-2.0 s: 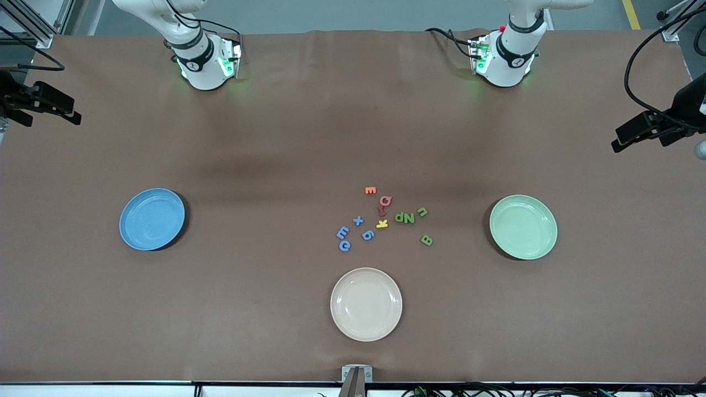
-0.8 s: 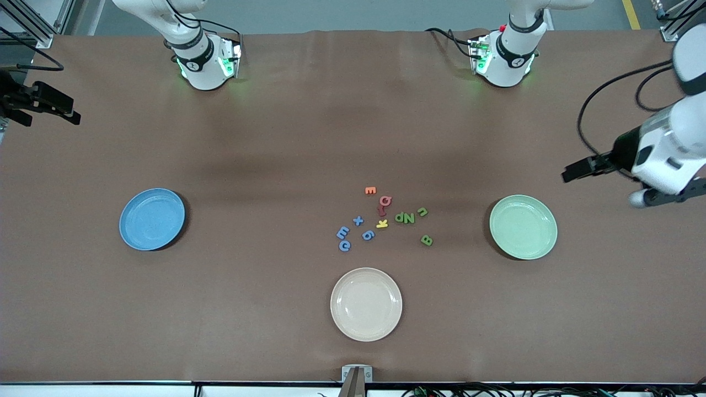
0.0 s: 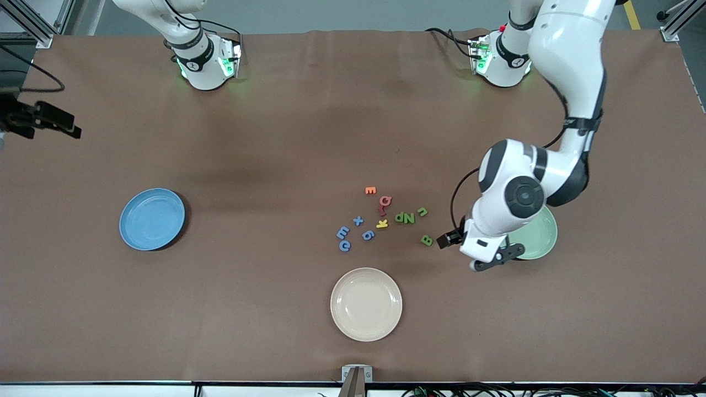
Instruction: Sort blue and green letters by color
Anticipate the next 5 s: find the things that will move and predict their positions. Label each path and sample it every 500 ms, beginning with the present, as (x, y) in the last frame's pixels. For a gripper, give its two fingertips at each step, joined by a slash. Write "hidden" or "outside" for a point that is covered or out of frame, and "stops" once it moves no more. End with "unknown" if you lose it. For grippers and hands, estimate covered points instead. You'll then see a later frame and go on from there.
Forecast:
green letter B: (427, 240) (427, 240) hidden hidden hidden hidden hidden hidden hidden (518, 228) (518, 229)
robot's left gripper: (446, 243)/(474, 232) (426, 245)/(454, 236) (418, 245)/(444, 237) (414, 242)/(436, 236) (419, 241)/(431, 238) (420, 242)/(430, 238) (442, 243)/(453, 240) (495, 228)/(506, 225) (522, 227)/(532, 224) (518, 229)/(532, 225) (519, 235)/(546, 226)
robot's right gripper: (36, 135)/(79, 135) (70, 163)/(110, 163) (143, 174)/(179, 179) (235, 179)/(268, 191) (271, 180)/(302, 193) (306, 189)/(334, 202) (321, 198)/(347, 212) (324, 211)/(347, 224) (329, 222)/(346, 232) (332, 226)/(348, 236) (333, 226)/(348, 234)

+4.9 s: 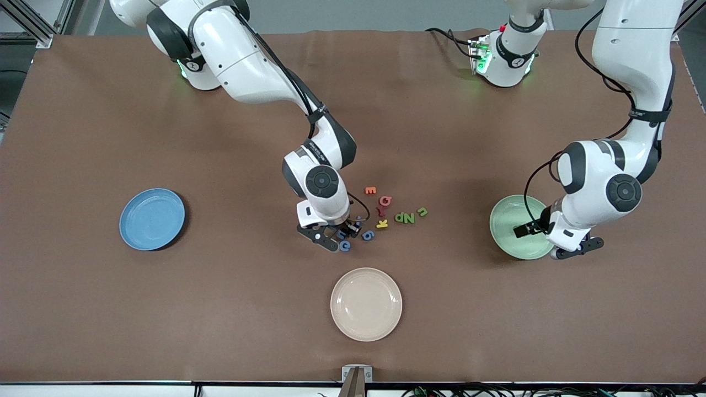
blue letter E: (342, 233) (342, 233) (342, 232) (308, 231) (252, 229) (215, 225) (191, 219) (168, 214) (168, 214) hidden (168, 214)
robot's left gripper: (518, 234)/(545, 226) (517, 235)/(545, 227) (473, 227)/(502, 221) (442, 224)/(472, 217) (409, 207)/(438, 202) (409, 204)/(437, 199) (411, 210)/(435, 206) stops
robot's right gripper: (333, 226)/(348, 234) (334, 226)/(348, 234) (338, 229)/(345, 233) (316, 232)/(323, 235) (254, 231)/(263, 233) (200, 214)/(208, 214) (158, 210)/(166, 209) (138, 209)/(159, 205) (166, 210)/(195, 212) (215, 208)/(243, 215) (272, 215)/(300, 225)

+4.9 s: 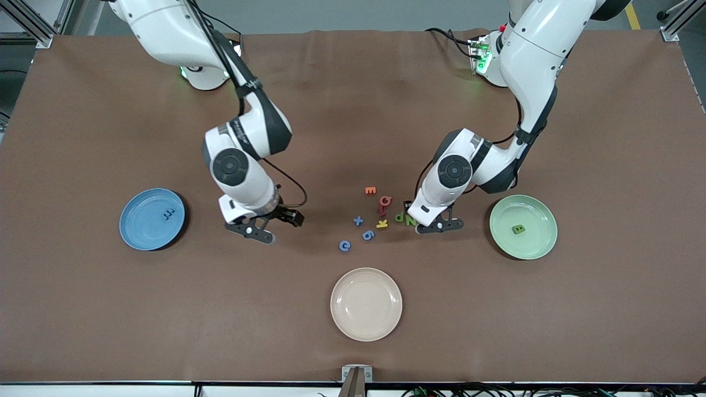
blue letter x: (359, 221) (359, 221) (359, 221) (359, 221) hidden hidden hidden hidden hidden hidden (173, 205)
robot's left gripper: (412, 213)/(432, 210) (413, 209)/(432, 206) (415, 211)/(430, 209) (418, 215)/(428, 213) (419, 215)/(428, 213) (439, 216)/(449, 214) (483, 219)/(493, 218) (507, 218)/(517, 217) (505, 215)/(517, 214) (501, 216)/(521, 214) (471, 214)/(491, 212)
robot's right gripper: (267, 214)/(295, 224) (307, 219)/(334, 230) (328, 215)/(352, 229) (337, 213)/(355, 231) (345, 213)/(361, 230) (348, 215)/(360, 227) (352, 214)/(361, 223) (348, 214)/(353, 219) (297, 215)/(304, 219) (222, 200)/(230, 201) (186, 195)/(194, 196)

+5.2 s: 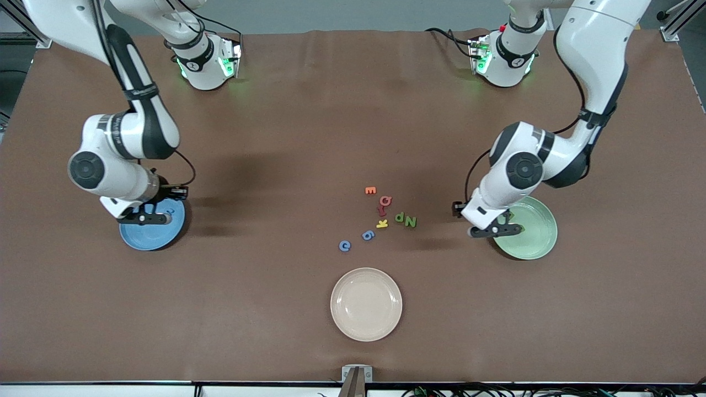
robot's left gripper: (458, 215)/(479, 214) (426, 218)/(447, 218) (409, 217)/(432, 217) (403, 216)/(425, 218) (405, 220)/(427, 221) (405, 220)/(427, 222) (407, 221)/(428, 223) (414, 226)/(435, 227) (412, 226)/(433, 227) (409, 225)/(430, 226) (417, 228)/(438, 229)
robot's right gripper: (172, 196)/(180, 196) (144, 200)/(162, 198) (163, 205)/(193, 205) (243, 204)/(273, 212) (297, 217)/(326, 226) (320, 228)/(348, 235) (327, 234)/(354, 239) (331, 239)/(355, 243) (332, 242)/(352, 245) (335, 244)/(353, 246) (337, 247)/(351, 248)

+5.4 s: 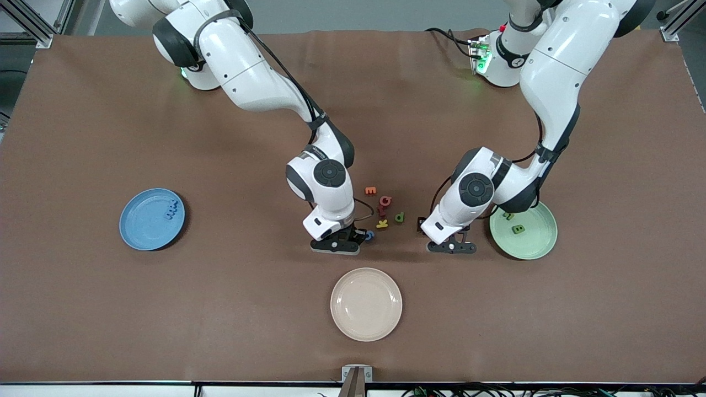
robot's left gripper: (424, 232)/(446, 233) (410, 224)/(431, 226) (411, 223)/(432, 224) (411, 225)/(432, 226) (414, 227)/(432, 227) (418, 228)/(429, 229) (427, 234)/(438, 234) (462, 229)/(473, 228) (510, 219)/(520, 219) (520, 217)/(530, 217) (522, 218)/(533, 219)
robot's right gripper: (339, 248)/(350, 249) (310, 244)/(321, 245) (228, 227)/(240, 225) (165, 211)/(176, 207) (130, 210)/(150, 201) (148, 211)/(176, 200) (233, 203)/(265, 204) (310, 204)/(336, 219) (346, 213)/(366, 234) (353, 218)/(368, 242) (355, 224)/(368, 245)

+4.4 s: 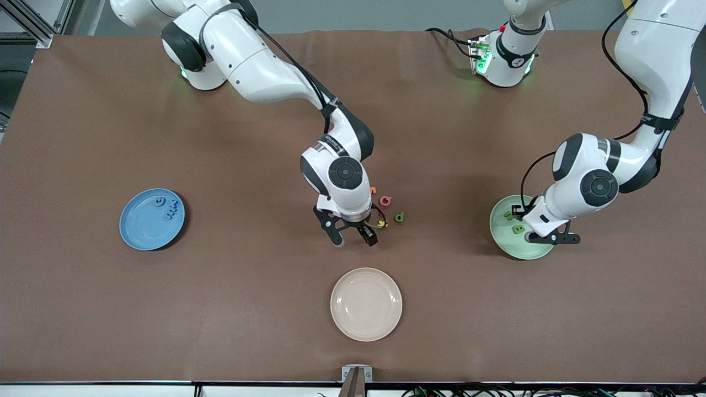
robot's left gripper: (518, 217)/(529, 217) (522, 218)/(532, 219) (518, 218)/(537, 220) (494, 212)/(520, 215) (447, 209)/(474, 210) (411, 210)/(437, 210) (399, 218)/(424, 217) (391, 219)/(416, 218) (394, 220)/(413, 219) (393, 218)/(411, 218) (395, 218)/(406, 217)
robot's right gripper: (352, 217)/(368, 240) (355, 223)/(368, 245) (357, 227)/(368, 245) (361, 229)/(370, 243) (364, 229)/(373, 241) (367, 231)/(371, 238) (351, 229)/(356, 237) (316, 225)/(324, 232) (264, 225)/(273, 229) (206, 214)/(215, 216) (168, 211)/(177, 211)

